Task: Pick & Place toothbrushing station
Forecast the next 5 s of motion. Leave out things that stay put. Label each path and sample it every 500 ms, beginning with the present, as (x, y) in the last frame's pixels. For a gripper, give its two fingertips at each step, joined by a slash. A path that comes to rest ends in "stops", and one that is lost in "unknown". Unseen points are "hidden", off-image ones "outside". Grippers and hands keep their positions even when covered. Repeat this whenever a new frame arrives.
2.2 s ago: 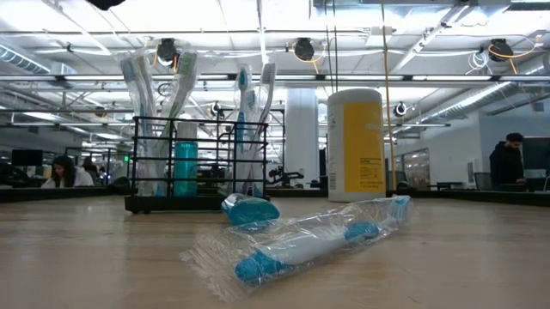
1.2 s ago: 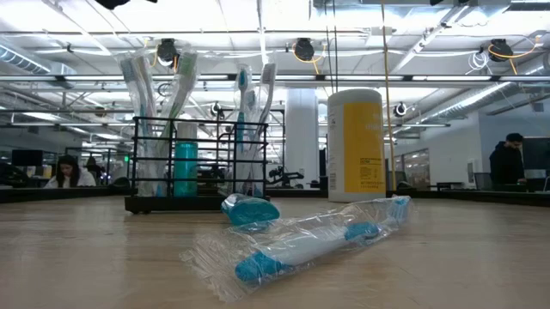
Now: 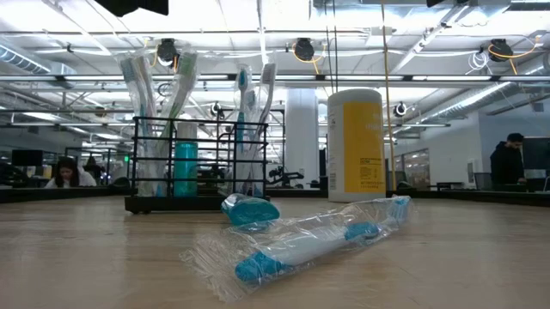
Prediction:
small teal mouthwash bottle: hidden hidden hidden hidden hidden (282, 3) (276, 6) (266, 12) (246, 17) (232, 30) (219, 43)
robot's left gripper: outside outside outside outside outside outside outside (254, 3)/outside outside outside (210, 30)/(206, 22)
robot's right gripper: outside outside outside outside outside outside outside/(279, 7) (283, 3)/(278, 15) (286, 29)/(282, 41) stops

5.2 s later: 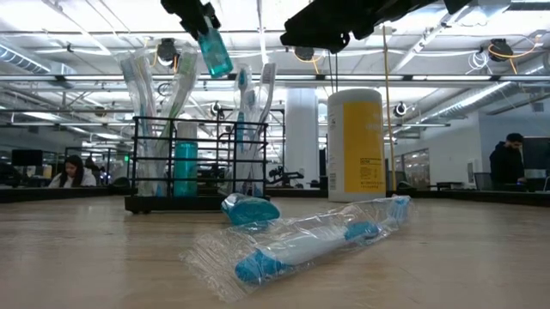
small teal mouthwash bottle: (213, 48) (198, 92) (205, 112) (204, 125) (197, 135) (197, 146) (217, 164) stops
robot's left gripper: (212, 43)/(206, 35) (199, 85)/(187, 79) (201, 103)/(186, 98) (202, 114)/(187, 110) (194, 123)/(179, 118) (198, 133)/(184, 129) (210, 124)/(186, 120) (209, 63)/(192, 61) (181, 11)/(173, 0) (82, 77)/(64, 66) outside
robot's right gripper: (285, 29)/(282, 41) (284, 28)/(281, 38) (290, 32)/(284, 39) (317, 40)/(309, 48) (324, 51)/(315, 58) (324, 52)/(315, 58) (324, 52)/(315, 58) (325, 52)/(315, 57) (325, 53)/(315, 59) (336, 76)/(327, 83) (335, 78)/(327, 85)

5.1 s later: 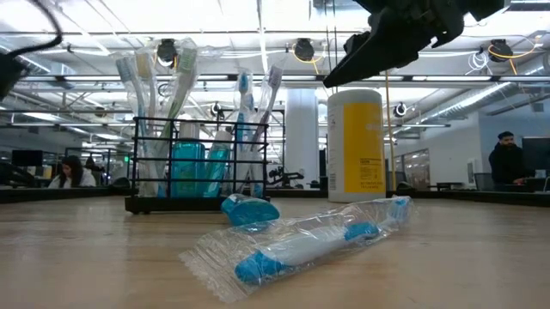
wrapped green toothbrush: hidden hidden (12, 197) (32, 201) (31, 201) (30, 201) (29, 192) (36, 151) (69, 81) (145, 9) (206, 2)
robot's left gripper: outside outside outside (13, 195)/(17, 194) (51, 191)/(67, 192) (55, 199)/(73, 202) (64, 206)/(70, 207) (91, 167)/(93, 167) (132, 65)/(133, 64) outside outside
robot's right gripper: (335, 78)/(326, 84) (315, 45)/(306, 50) (307, 43)/(300, 46) (304, 48)/(299, 52) (304, 49)/(299, 52) (304, 48)/(299, 53) (303, 47)/(298, 52) (299, 38)/(295, 43) outside/(284, 8) outside/(257, 9) outside

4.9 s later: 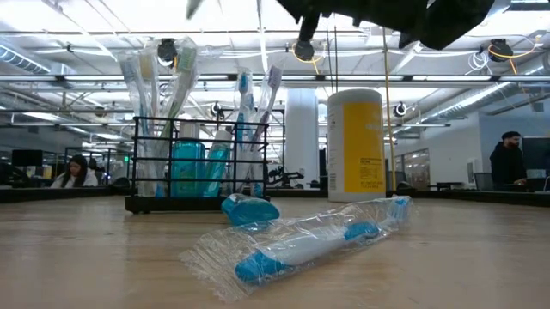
wrapped green toothbrush: (197, 2) (243, 5) (240, 6) (243, 9) (250, 31) (258, 57) (262, 79) (261, 95) (260, 111) (260, 120) (260, 120)
robot's left gripper: outside outside outside outside outside outside (186, 7)/(196, 6) (190, 29)/(200, 27) (190, 27)/(199, 27) (194, 39)/(204, 38) (183, 7)/(188, 0)
robot's right gripper: outside outside outside outside outside (267, 29)/(267, 31) (258, 59)/(258, 61) (252, 99)/(253, 101) (271, 87)/(273, 95) (331, 43)/(326, 60) (350, 34)/(338, 50)

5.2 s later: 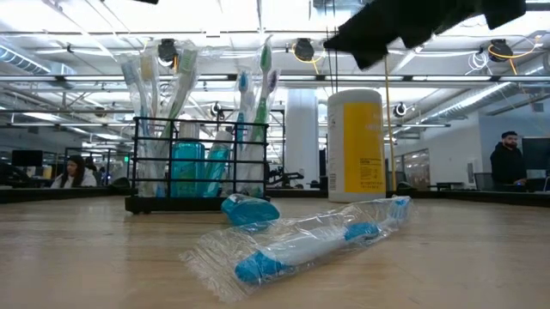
wrapped blue and white toothbrush: (308, 244) (308, 244) (308, 244) (308, 244) (308, 244) (308, 244) (308, 244) (308, 244) (270, 212) (232, 181) (202, 155)
robot's left gripper: (162, 0)/outside (159, 38)/(158, 32) (160, 37)/(158, 30) (160, 37)/(158, 30) (160, 37)/(158, 30) (160, 37)/(158, 30) (160, 37)/(158, 30) (160, 37)/(158, 30) (160, 37)/(158, 29) (177, 17)/(178, 0) outside
robot's right gripper: (336, 27)/(324, 43) (326, 10)/(315, 30) (302, 20)/(296, 28) outside/(290, 4) outside outside/(305, 10) (415, 33)/(373, 55) (393, 201)/(360, 202) (399, 244)/(383, 240) (362, 208)/(358, 206) (309, 154)/(305, 152)

